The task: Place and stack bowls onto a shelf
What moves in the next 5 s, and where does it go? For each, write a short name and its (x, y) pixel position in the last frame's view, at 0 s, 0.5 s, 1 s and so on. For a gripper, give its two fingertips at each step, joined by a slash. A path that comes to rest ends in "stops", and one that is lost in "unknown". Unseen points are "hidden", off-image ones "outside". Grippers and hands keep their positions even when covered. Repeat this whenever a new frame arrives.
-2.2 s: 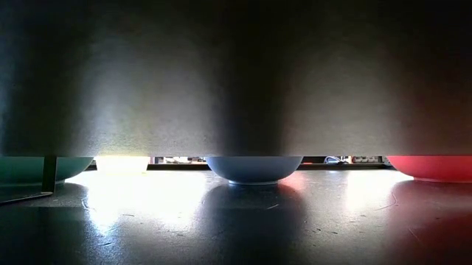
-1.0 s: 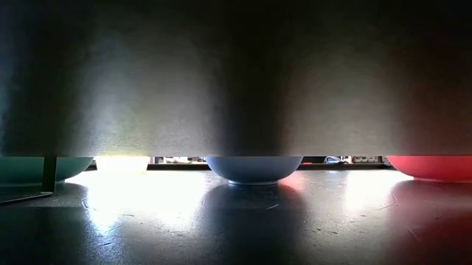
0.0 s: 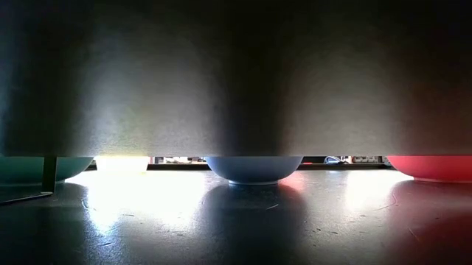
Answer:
translucent yellow bowl: (122, 159) (122, 159) (122, 159) (122, 159) (114, 157) (108, 151) hidden hidden hidden hidden hidden
black robot gripper: outside outside outside outside (124, 170)/(126, 167) (133, 160)/(134, 157) outside outside outside outside outside

